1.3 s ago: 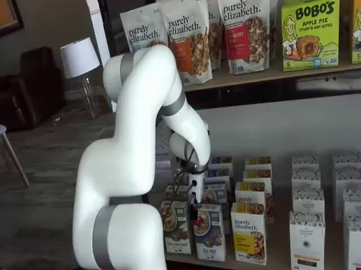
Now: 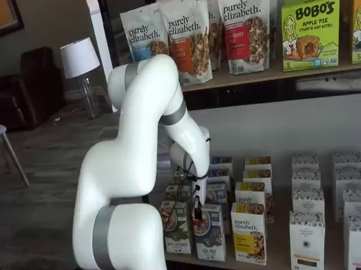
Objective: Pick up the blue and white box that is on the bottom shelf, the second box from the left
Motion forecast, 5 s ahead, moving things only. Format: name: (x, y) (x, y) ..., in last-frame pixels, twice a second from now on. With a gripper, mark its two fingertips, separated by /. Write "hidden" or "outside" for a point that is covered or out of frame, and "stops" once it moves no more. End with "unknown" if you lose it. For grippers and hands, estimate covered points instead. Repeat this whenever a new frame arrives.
gripper: (198, 217)/(202, 198) (202, 215)/(205, 197) (204, 218)/(207, 201) (204, 222)/(207, 205) (203, 224)/(207, 207) (204, 224)/(207, 208) (205, 222)/(207, 209) (204, 222)/(207, 209) (204, 221)/(206, 211) (204, 221)/(206, 211) (201, 220)/(203, 210)

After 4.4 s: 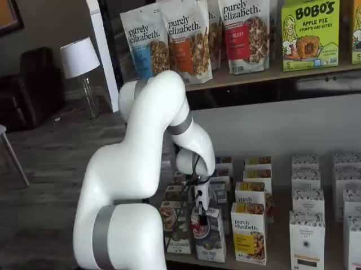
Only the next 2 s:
blue and white Flax Plus box: (209, 235) (205, 235) (200, 236) (194, 234) (182, 229)
gripper: (204, 221)/(206, 211) (201, 220)/(204, 210) (197, 219)/(200, 209) (188, 219)/(191, 209) (178, 213)/(181, 202)

